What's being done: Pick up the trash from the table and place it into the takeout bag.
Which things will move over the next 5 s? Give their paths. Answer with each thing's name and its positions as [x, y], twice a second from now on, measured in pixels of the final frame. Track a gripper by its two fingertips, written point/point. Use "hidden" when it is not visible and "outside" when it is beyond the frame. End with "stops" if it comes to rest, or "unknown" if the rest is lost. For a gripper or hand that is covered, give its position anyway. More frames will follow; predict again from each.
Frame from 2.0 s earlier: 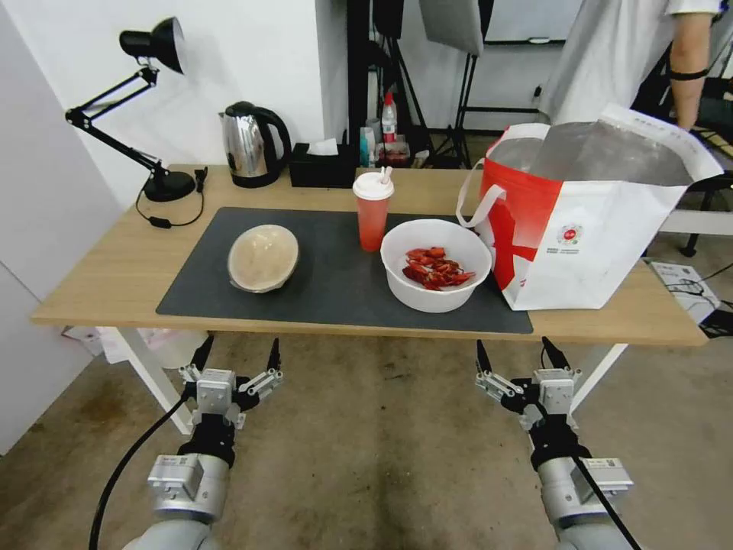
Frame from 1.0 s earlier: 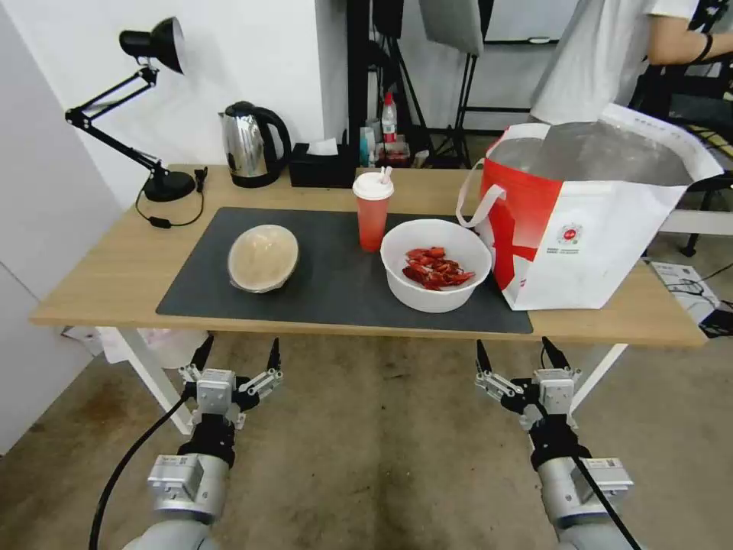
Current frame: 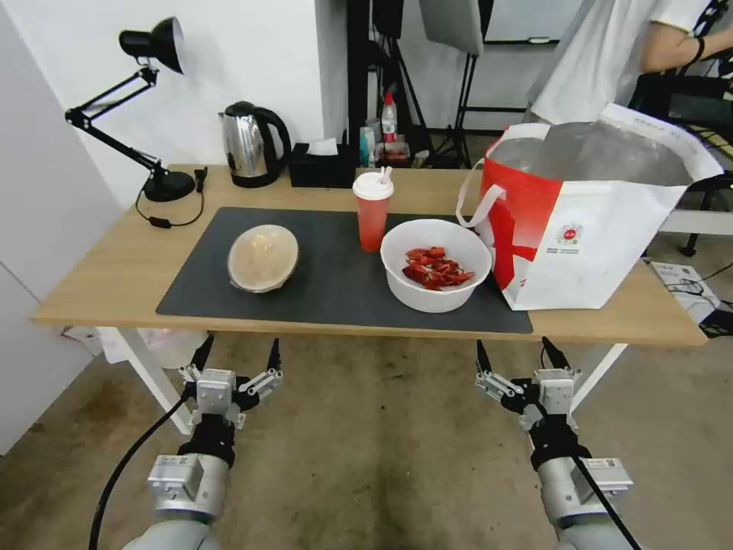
white plastic bowl with crayfish shells: [435, 265] [435, 265] [435, 265] [435, 265] [435, 265] [435, 265] [435, 265] [435, 265] [435, 265] [435, 261] [447, 242]
robot's left gripper: [214, 338]/[276, 341] [206, 299]/[272, 302] [195, 255]/[272, 259] [198, 257]/[276, 264] [226, 267]/[297, 282] [245, 274]/[314, 295] [250, 283]/[317, 304] [246, 285]/[312, 305] [241, 285]/[308, 305] stops
robot's right gripper: [541, 338]/[478, 341] [561, 293]/[493, 297] [581, 267]/[504, 275] [575, 269]/[499, 277] [552, 259]/[481, 272] [479, 228]/[422, 252] [426, 232]/[382, 258] [422, 246]/[383, 273] [421, 250]/[384, 277] [413, 251]/[382, 277] [404, 262]/[386, 277]

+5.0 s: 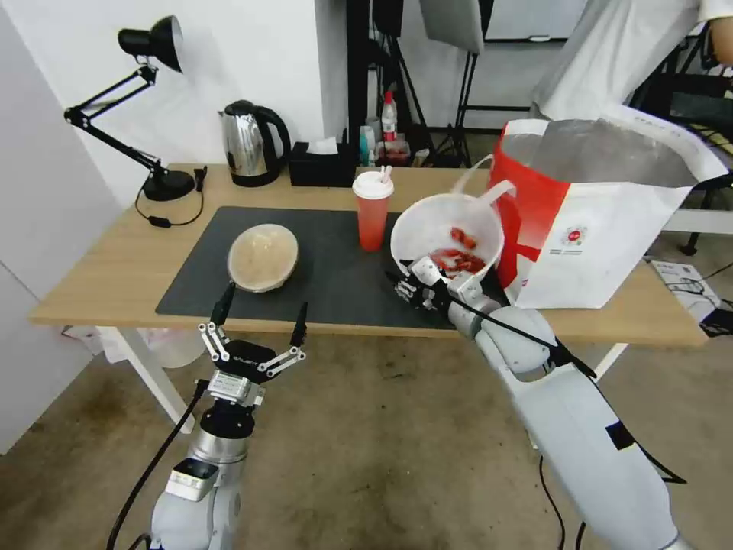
white plastic bowl with crayfish shells: [447, 242] [436, 250] [439, 253] [437, 255] [427, 258] [406, 257] [397, 236] [420, 185] [466, 116] [510, 75] [553, 72]
robot's left gripper: [236, 286]/[304, 305] [236, 285]/[304, 305] [237, 286]/[304, 306] [241, 286]/[309, 306] [248, 288]/[315, 308] [249, 290]/[315, 310] [250, 288]/[316, 309] [255, 291]/[320, 313] stops
robot's right gripper: [404, 262]/[386, 277] [395, 266]/[395, 266] [395, 262]/[395, 262] [401, 255]/[401, 255] [389, 266]/[388, 266] [369, 276]/[369, 276] [363, 268]/[362, 268] [387, 221]/[387, 222] [421, 166]/[420, 167] [443, 123]/[443, 124] [497, 83]/[497, 83]

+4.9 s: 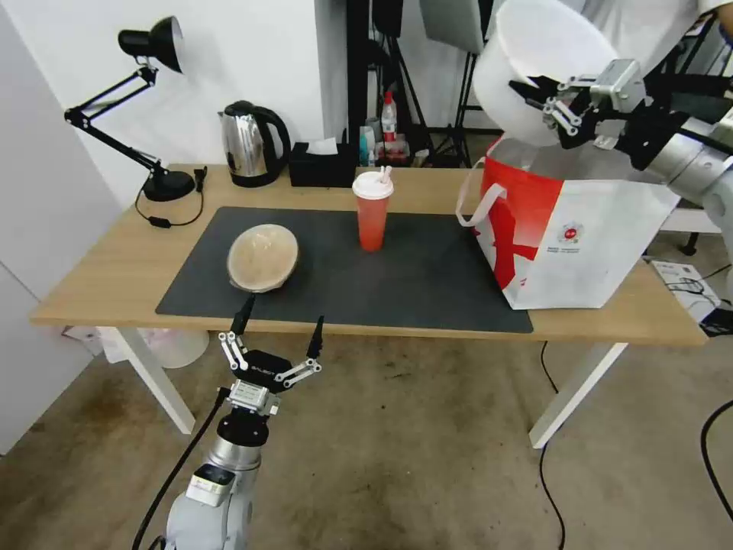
white plastic bowl with crayfish shells: [546, 70] [580, 81] [589, 113] [589, 128] hidden hidden hidden hidden hidden hidden hidden
robot's left gripper: [255, 296]/[321, 318] [255, 297]/[320, 318] [251, 298]/[316, 319] [248, 299]/[314, 320] [246, 300]/[312, 321] [246, 297]/[313, 318] [244, 297]/[311, 317] [245, 296]/[312, 317] [247, 298]/[313, 319] [242, 298]/[309, 316] [236, 294]/[304, 312]
robot's right gripper: [485, 82]/[485, 83] [532, 85]/[532, 86] [550, 117]/[550, 118] [551, 135]/[550, 136] [550, 140]/[550, 141] [563, 130]/[543, 148] [582, 109]/[534, 153] [592, 58]/[519, 106] [578, 119]/[500, 145] [563, 224]/[486, 238] [540, 288]/[470, 299]

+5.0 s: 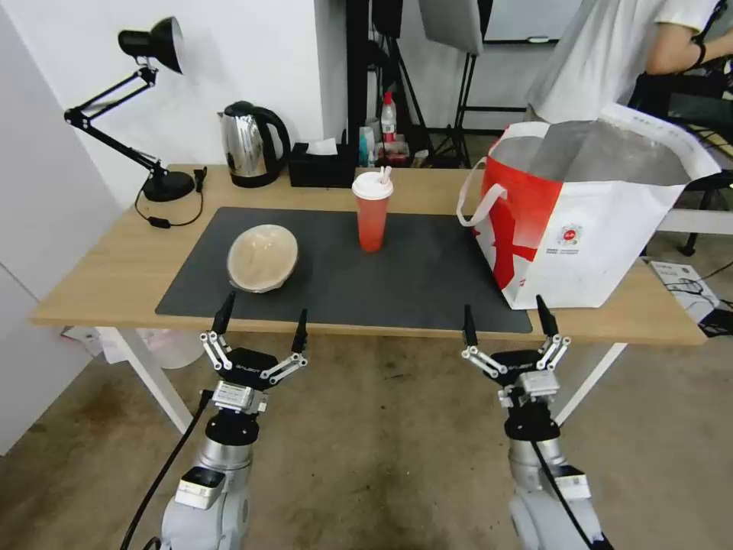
robot's right gripper: [540, 288]/[470, 299] [523, 319]/[458, 327] [525, 322]/[460, 330] [524, 320]/[459, 329] [475, 277]/[412, 295] [431, 249]/[379, 272] [408, 220]/[361, 240] [398, 211]/[355, 230] [401, 203]/[360, 221] [396, 198]/[357, 216] [392, 197]/[354, 215]

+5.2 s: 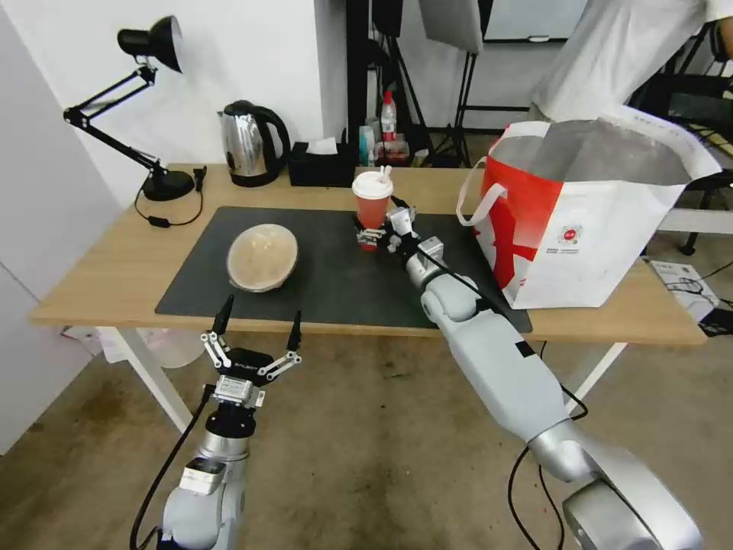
red cup with white lid: [372, 209] [372, 209] [372, 209] [374, 207] [376, 207] [382, 195] [407, 159] [443, 113] [479, 67] [527, 61] [583, 84]
robot's left gripper: [234, 297]/[298, 313] [233, 299]/[297, 314] [235, 299]/[298, 315] [235, 300]/[298, 316] [236, 299]/[299, 315] [237, 299]/[300, 315] [238, 299]/[301, 314] [236, 297]/[299, 313] [241, 296]/[303, 313] [246, 296]/[308, 313] [252, 302]/[314, 320]
robot's right gripper: [391, 198]/[353, 215] [386, 197]/[349, 214] [385, 193]/[348, 210] [385, 193]/[351, 208] [380, 196]/[363, 204] [376, 199]/[369, 202] [382, 154]/[380, 155] [407, 80]/[404, 81] [464, 36]/[460, 38] [504, 42]/[500, 43] [571, 68]/[567, 70]

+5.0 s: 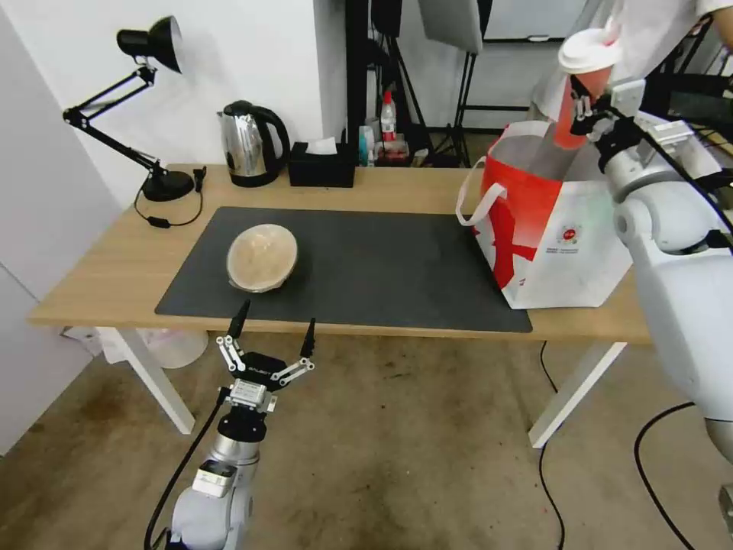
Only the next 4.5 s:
red cup with white lid: [583, 84] [578, 102] [572, 121] [570, 137] [578, 139] [585, 152] [591, 164] [592, 166] [581, 163] [576, 165]
robot's left gripper: [252, 302]/[314, 320] [243, 305]/[306, 322] [237, 306]/[300, 323] [237, 305]/[300, 322] [236, 304]/[300, 321] [235, 302]/[300, 321] [233, 301]/[300, 319] stops
robot's right gripper: [571, 68]/[567, 70] [577, 97]/[573, 98] [563, 114]/[560, 115] [564, 128]/[560, 129] [573, 129]/[569, 130] [590, 129]/[574, 134] [610, 132]/[562, 147] [616, 131]/[556, 150] [615, 131]/[555, 150] [591, 129]/[540, 168]

